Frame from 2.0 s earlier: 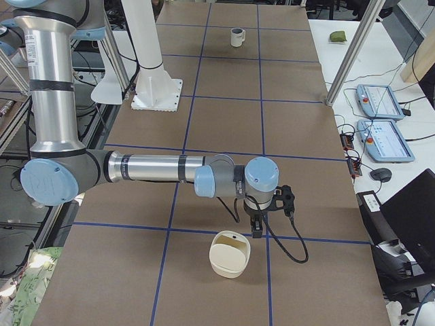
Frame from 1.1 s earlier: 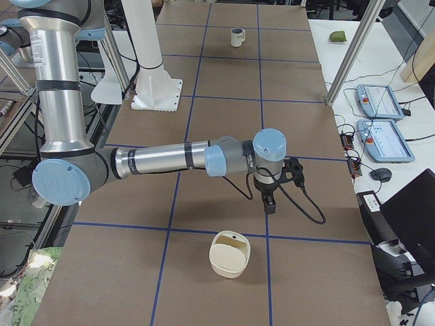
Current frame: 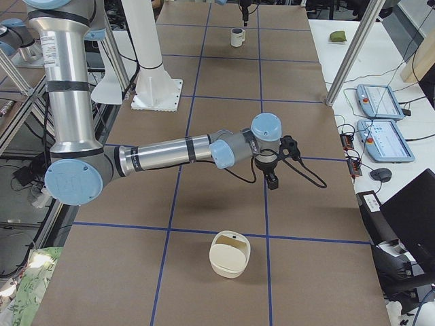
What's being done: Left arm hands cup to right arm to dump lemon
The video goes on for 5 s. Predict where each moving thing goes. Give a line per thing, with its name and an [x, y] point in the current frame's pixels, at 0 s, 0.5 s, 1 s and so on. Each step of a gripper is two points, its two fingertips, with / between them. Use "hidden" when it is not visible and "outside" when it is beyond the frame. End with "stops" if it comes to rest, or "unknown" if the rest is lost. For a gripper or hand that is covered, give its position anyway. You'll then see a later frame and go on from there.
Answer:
white mug: [237, 37] [237, 37] [238, 37] [244, 36] [251, 36] [258, 37] [264, 43] [269, 49] [273, 54] [270, 58] [266, 62]
robot's left gripper: [245, 22]/[246, 28] [239, 25]/[240, 31] [237, 29]/[238, 35] [238, 33]/[238, 33] [241, 29]/[241, 29] [262, 32]/[262, 32] [273, 40]/[274, 40] [271, 46]/[272, 46] [271, 48]/[271, 48] [268, 52]/[268, 53] [264, 56]/[264, 56]
robot's right gripper: [262, 167]/[271, 187] [261, 163]/[270, 183] [261, 161]/[270, 181] [262, 159]/[271, 179] [268, 148]/[277, 167] [281, 122]/[293, 136] [281, 94]/[294, 103] [266, 76]/[279, 85] [254, 70]/[266, 77] [249, 68]/[261, 74] [248, 68]/[260, 74]

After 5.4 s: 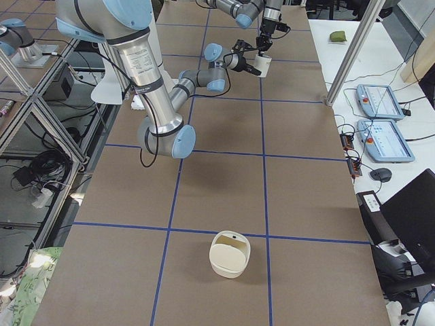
white mug: [262, 66] [257, 67] [256, 67] [254, 67] [254, 67] [257, 69] [269, 86] [277, 114] [268, 147] [251, 171] [233, 192]
yellow lemon: hidden hidden hidden hidden hidden hidden hidden hidden hidden [245, 173] [228, 192]
robot's left gripper: [260, 60]/[260, 60] [255, 61]/[256, 61] [254, 60]/[254, 60] [252, 61]/[252, 61] [249, 59]/[251, 60] [250, 53]/[256, 55] [259, 50]/[266, 52] [264, 50]/[272, 53] [267, 50]/[274, 54] stops
robot's right gripper: [249, 68]/[260, 74] [249, 68]/[260, 74] [249, 69]/[261, 75] [250, 69]/[260, 75] [250, 68]/[260, 74] [252, 69]/[261, 76] [266, 86]/[273, 96] [273, 116]/[278, 130] [262, 144]/[266, 163] [246, 164]/[248, 186] [229, 181]/[229, 203]

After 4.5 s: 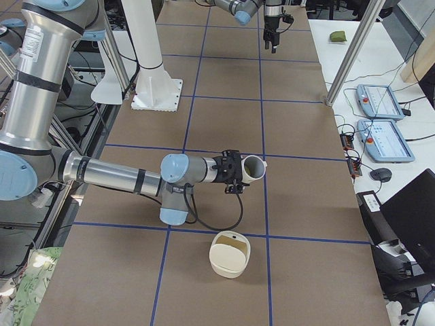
white mug: [252, 169] [234, 191] [222, 207] [221, 213] [223, 214] [227, 217] [228, 217] [228, 214] [229, 211] [229, 207] [228, 203]
yellow lemon: [247, 171] [230, 191] [218, 204] hidden hidden hidden hidden hidden hidden hidden hidden
robot's right gripper: [247, 162]/[249, 184] [230, 180]/[231, 202] [221, 193]/[218, 214] [224, 197]/[217, 213] [230, 201]/[221, 210] [237, 211]/[226, 211] [237, 213]/[225, 207] [241, 213]/[229, 202] [240, 210]/[228, 197] [239, 203]/[227, 196] [236, 194]/[227, 197]

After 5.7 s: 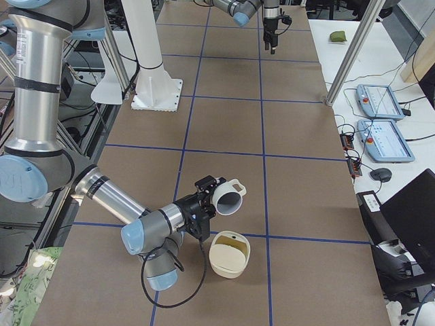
white mug: [227, 198] [253, 178] [280, 158] [306, 138] [295, 117] [281, 95] [269, 76] [267, 74] stops
robot's left gripper: [268, 52]/[273, 56] [267, 52]/[272, 56] [268, 52]/[273, 55] [270, 49]/[275, 53] [271, 49]/[276, 53] [272, 49]/[277, 53] [274, 48]/[280, 51] [269, 54]/[276, 55] [266, 58]/[272, 59] [265, 63]/[271, 64] [264, 66]/[268, 68]
robot's right gripper: [226, 179]/[226, 199] [248, 161]/[249, 184] [293, 143]/[296, 166] [303, 137]/[308, 154] [289, 115]/[295, 125] [275, 90]/[281, 96] [267, 80]/[272, 84] stops

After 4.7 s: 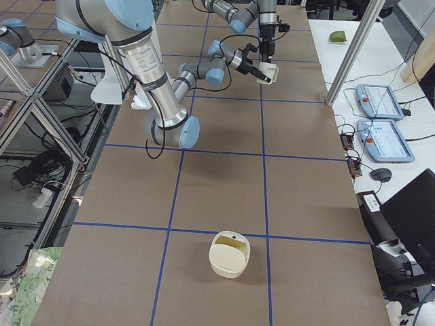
white mug: [267, 73] [267, 73] [268, 73] [273, 69] [283, 60] [293, 52] [295, 45] [296, 38] [273, 29] [259, 31] [246, 33]
robot's left gripper: [265, 64]/[269, 65] [264, 68]/[266, 69] [264, 69]/[266, 69] [266, 69]/[266, 69] [273, 62]/[273, 62] [290, 49]/[291, 49] [297, 41]/[297, 41] [293, 34]/[293, 34] [273, 26]/[273, 26] [252, 18]/[252, 18] [244, 25]/[244, 26]
robot's right gripper: [265, 77]/[270, 81] [265, 77]/[270, 81] [265, 77]/[270, 81] [264, 78]/[269, 83] [263, 78]/[269, 83] [263, 77]/[269, 82] [270, 76]/[277, 82] [284, 84]/[294, 94] [280, 108]/[289, 121] [261, 120]/[269, 134] [247, 135]/[254, 151]

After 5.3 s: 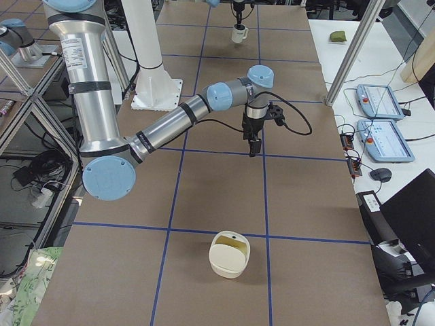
robot's left gripper: [239, 29]/[239, 29] [237, 31]/[237, 33] [239, 26]/[238, 32] [252, 8]/[250, 16] outside/[253, 3] outside/[251, 4] outside/[250, 1] stops
robot's right gripper: [246, 140]/[252, 156] [245, 140]/[250, 157] [246, 140]/[251, 156] [250, 144]/[255, 161] [251, 157]/[255, 176] [250, 174]/[252, 195] [249, 186]/[250, 208] [244, 197]/[243, 220] [241, 204]/[240, 229] stops

